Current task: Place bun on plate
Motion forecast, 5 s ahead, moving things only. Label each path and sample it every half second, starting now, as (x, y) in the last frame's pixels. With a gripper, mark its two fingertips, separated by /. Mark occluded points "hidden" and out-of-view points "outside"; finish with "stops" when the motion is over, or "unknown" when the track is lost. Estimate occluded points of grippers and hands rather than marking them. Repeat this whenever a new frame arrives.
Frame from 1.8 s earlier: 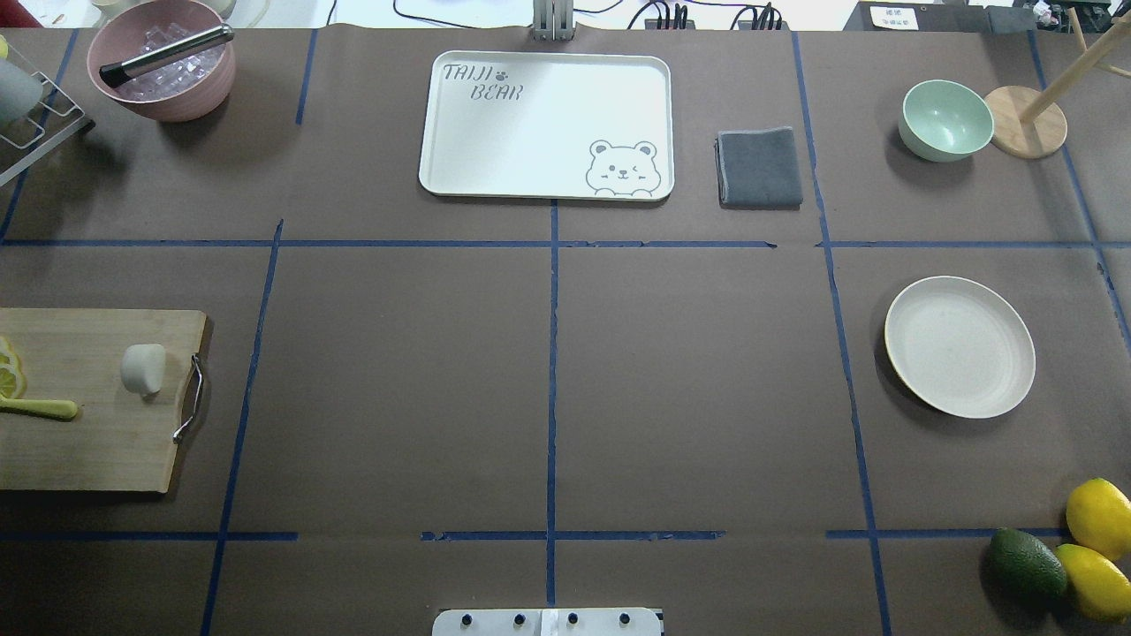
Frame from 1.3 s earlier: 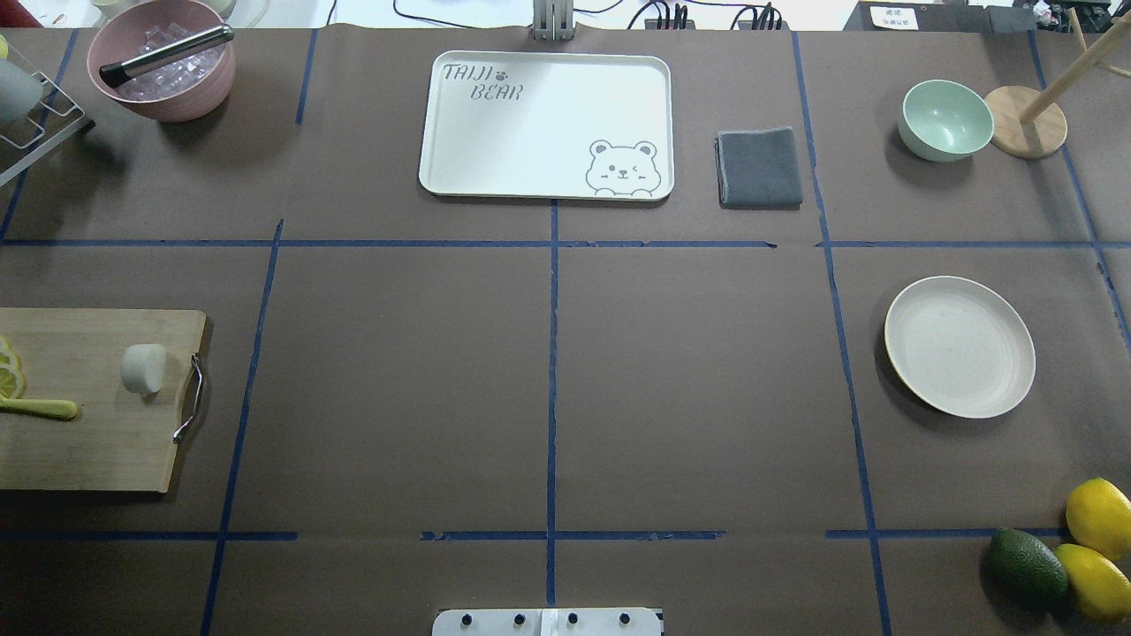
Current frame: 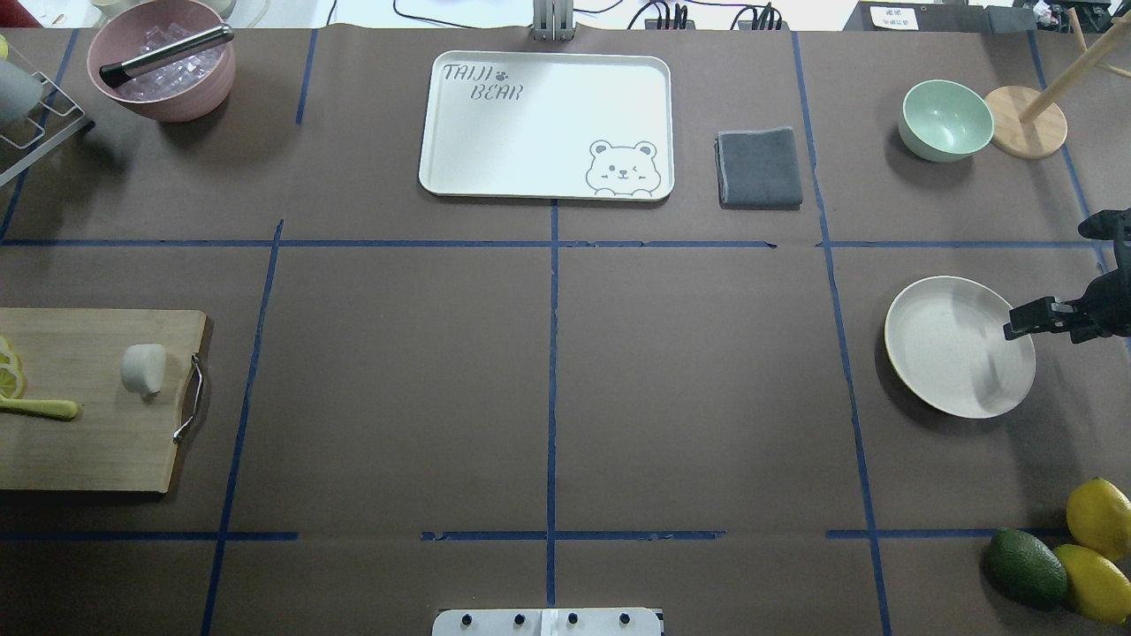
round white plate: (960, 346) (956, 341) (953, 336) (949, 331) (843, 271) (664, 291) (568, 336) (560, 345) stops
robot's left gripper: outside outside outside outside outside outside outside outside outside outside (4, 303)/(76, 297)
robot's right gripper: (1010, 333)/(1072, 336) (1002, 346)/(1058, 348) (1018, 351)/(1034, 352) (1020, 327)/(1024, 327) (926, 265)/(929, 266) (714, 307)/(717, 308) (633, 354)/(636, 354) (627, 357)/(631, 358) (608, 338)/(657, 353) (658, 289)/(725, 308) (743, 253)/(817, 255)

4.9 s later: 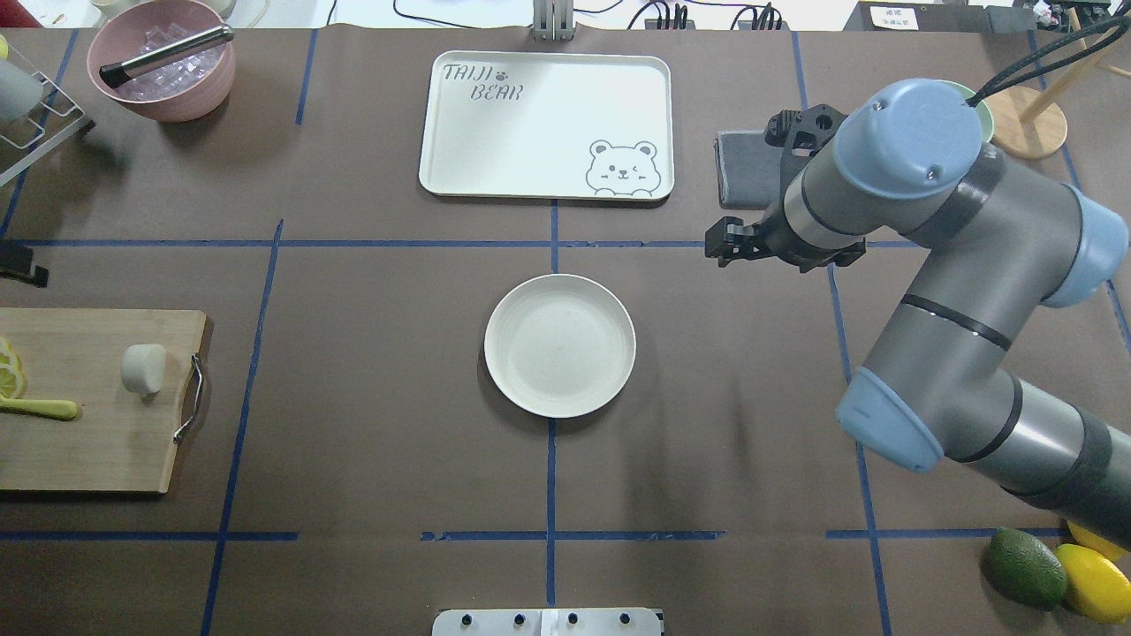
small white bun: (145, 367) (145, 367) (145, 367) (145, 367) (145, 367) (178, 356) (240, 334) (305, 314) (454, 337) hidden hidden
robot's left gripper: outside/(39, 277) (91, 354)/(160, 347) (112, 374)/(179, 368) (114, 379)/(174, 374) (128, 378)/(162, 375) (136, 372)/(155, 370) (150, 346)/(170, 344) (291, 314)/(314, 312) (441, 342)/(463, 339) (539, 346)/(559, 343) (553, 352)/(575, 349)
robot's right gripper: (724, 261)/(797, 266) (798, 238)/(873, 235) (834, 231)/(909, 229) (837, 231)/(912, 229) (838, 232)/(914, 230) (841, 233)/(916, 231) (873, 219)/(950, 219) (998, 202)/(1076, 198) outside outside outside

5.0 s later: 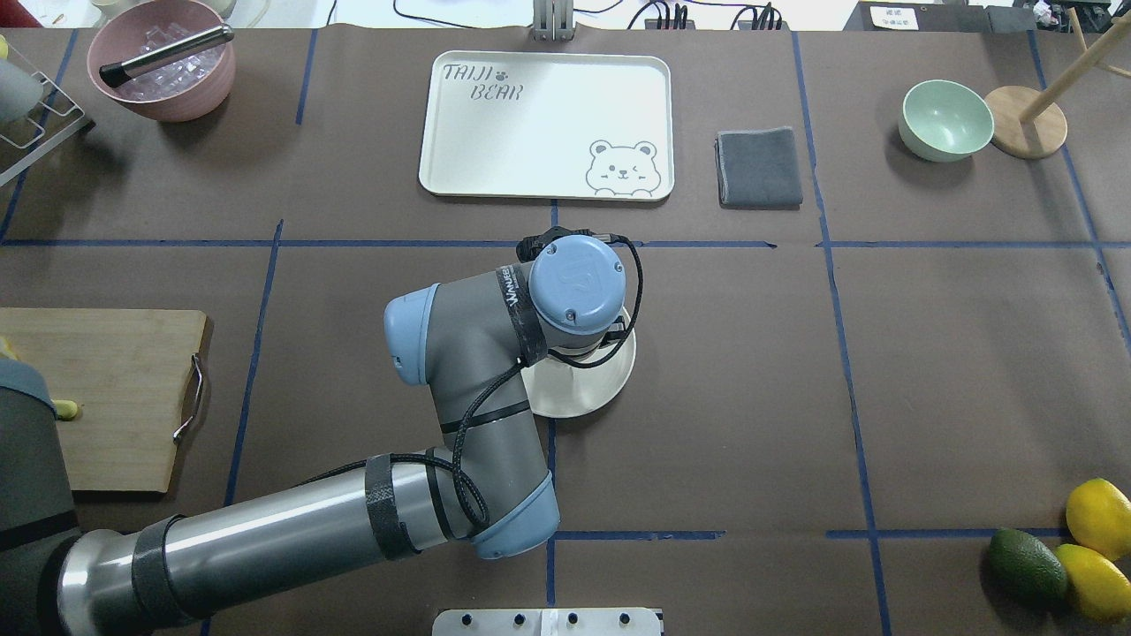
robot's left gripper: (552, 352)/(575, 349) (537, 354)/(572, 349) (479, 310)/(546, 307) (322, 242)/(400, 243) (104, 174)/(185, 185) outside outside outside stops

